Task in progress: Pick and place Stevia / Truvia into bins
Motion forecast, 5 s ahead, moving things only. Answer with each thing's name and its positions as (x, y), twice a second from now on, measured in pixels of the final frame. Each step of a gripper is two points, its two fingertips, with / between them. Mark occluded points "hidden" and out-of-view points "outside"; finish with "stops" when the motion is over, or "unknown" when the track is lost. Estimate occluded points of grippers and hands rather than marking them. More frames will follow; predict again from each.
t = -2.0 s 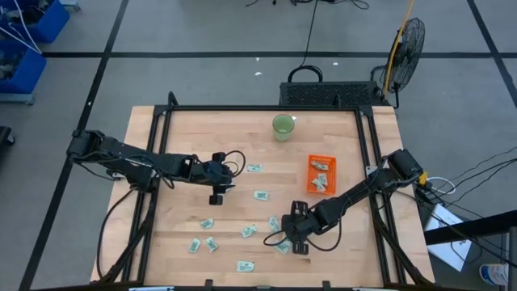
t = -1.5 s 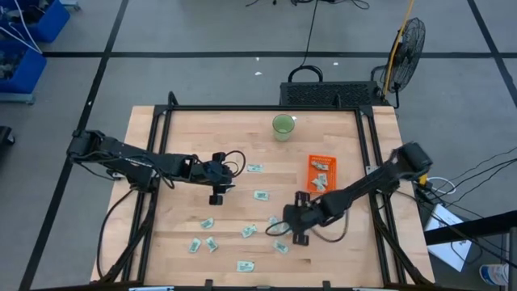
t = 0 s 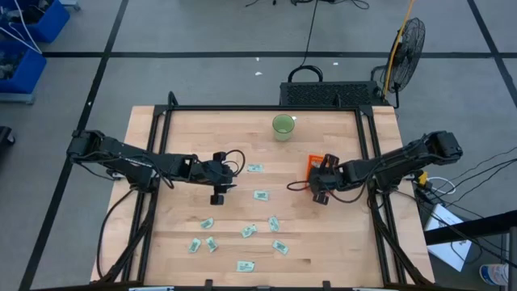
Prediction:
green sweetener packet: (195, 245) (195, 245) (195, 245) (195, 245) (195, 245) (195, 245) (195, 246) hidden hidden (245, 166) (249, 164)
robot's left gripper: (237, 177)/(236, 185) (223, 186)/(222, 194) (201, 229)/(199, 237) (196, 233)/(195, 242) (194, 233)/(193, 241) (196, 234)/(195, 243) (197, 239)/(197, 241) (207, 224)/(207, 225) (227, 171)/(228, 172) (245, 160)/(246, 161) (252, 157)/(253, 159)
robot's right gripper: (314, 180)/(315, 176) (307, 171)/(309, 166) (286, 168)/(288, 163) (282, 162)/(284, 156) (282, 159)/(284, 153) (282, 159)/(284, 153) (282, 161)/(284, 155) (270, 158)/(273, 154) (257, 164)/(259, 161) stops

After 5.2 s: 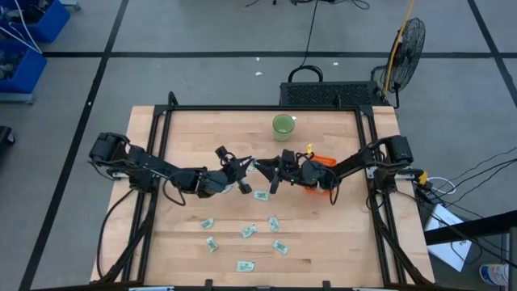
green sweetener packet: (251, 163) (249, 163) (239, 166) stops
robot's left gripper: (251, 157)/(253, 159) (252, 157)/(253, 159) (232, 145)/(233, 147) (219, 139)/(220, 142) (221, 142)/(222, 145) (221, 142)/(222, 145) (220, 144)/(221, 147) (221, 148)/(222, 150) (222, 147)/(223, 150) (220, 166)/(221, 169) (217, 170)/(218, 173)
robot's right gripper: (255, 164)/(257, 161) (253, 161)/(255, 157) (255, 169)/(256, 164) (249, 172)/(253, 164) (254, 170)/(258, 162) (257, 165)/(257, 164) (278, 168)/(278, 167) (320, 173)/(320, 172) (319, 177)/(321, 175) (306, 173)/(310, 170) (265, 195)/(268, 190)

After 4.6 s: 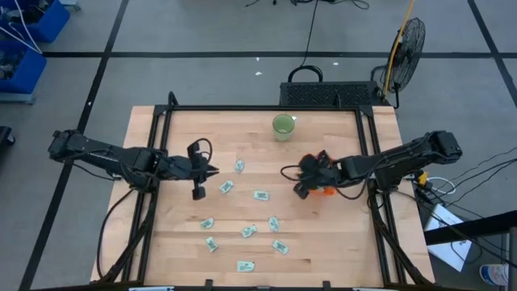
green sweetener packet: (261, 195) (261, 195) (261, 195) (261, 195) (261, 194) (267, 193) (305, 183) (314, 181) (313, 180) (313, 179) hidden
robot's right gripper: (296, 174)/(299, 171) (265, 194)/(268, 190) (266, 191)/(269, 188) (266, 194)/(269, 191) (266, 193)/(268, 192) (263, 192)/(263, 192) (310, 172)/(310, 172) (321, 174)/(321, 174) (320, 175)/(323, 174) (315, 177)/(319, 174) (293, 179)/(296, 176)

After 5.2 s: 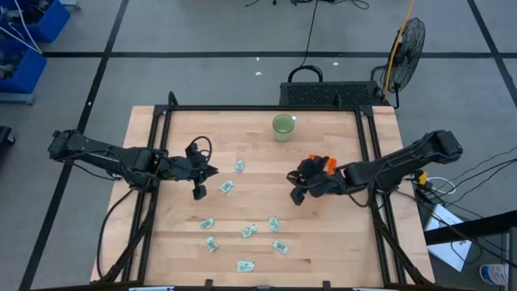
green sweetener packet: (274, 224) (274, 224) (273, 224) (272, 224) (271, 225) (273, 225) (293, 194) (310, 183) (313, 182) hidden hidden
robot's left gripper: (218, 170)/(218, 172) (221, 167)/(222, 170) (228, 163)/(228, 166) (222, 166)/(223, 169) stops
robot's right gripper: (287, 177)/(290, 173) (260, 184)/(262, 180) (264, 198)/(265, 194) (273, 217)/(274, 213) (270, 221)/(271, 216) (271, 221)/(271, 221) (289, 185)/(289, 185) (320, 170)/(320, 170) (316, 179)/(317, 177) (310, 177)/(313, 174) (285, 227)/(285, 221)

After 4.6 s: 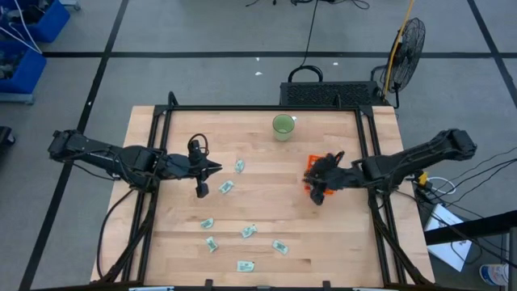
green sweetener packet: (280, 247) hidden hidden hidden hidden hidden (314, 182) hidden (318, 177) hidden hidden
robot's left gripper: (222, 165)/(222, 168) (222, 166)/(222, 168) (222, 166)/(222, 168) (221, 166)/(222, 168) (220, 166)/(221, 169) (220, 166)/(221, 168) (220, 166)/(221, 168) (220, 166)/(221, 169) (218, 169)/(219, 171) (226, 169)/(226, 171) (233, 158)/(238, 166)
robot's right gripper: (303, 180)/(305, 176) (283, 236)/(282, 230) (278, 253)/(279, 248) (280, 248)/(281, 242) (284, 244)/(285, 241) (302, 199)/(302, 199) (325, 171)/(325, 170) (317, 166)/(320, 163) (289, 157)/(292, 154) stops

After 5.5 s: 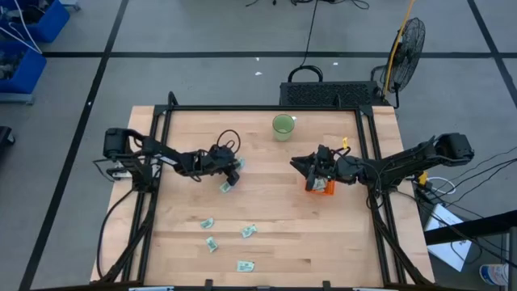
green sweetener packet: (240, 164) (261, 174) (282, 183) (294, 183) (303, 180) (313, 177) (313, 179) hidden hidden (313, 179) (313, 179)
robot's left gripper: (237, 161)/(240, 165) (246, 168)/(246, 168) (277, 180)/(277, 180) (306, 181)/(306, 181) (309, 177)/(310, 179) (303, 177)/(304, 184) (252, 174)/(251, 182) (215, 196)/(215, 204) (212, 215)/(210, 223) stops
robot's right gripper: (290, 161)/(291, 158) (290, 161)/(291, 158) (292, 157)/(294, 154) (300, 154)/(301, 150) (311, 156)/(312, 152) (311, 158)/(312, 154) (301, 170)/(301, 166) (276, 193)/(276, 189) (252, 227)/(251, 222) (248, 235)/(246, 225) (252, 234)/(251, 226)

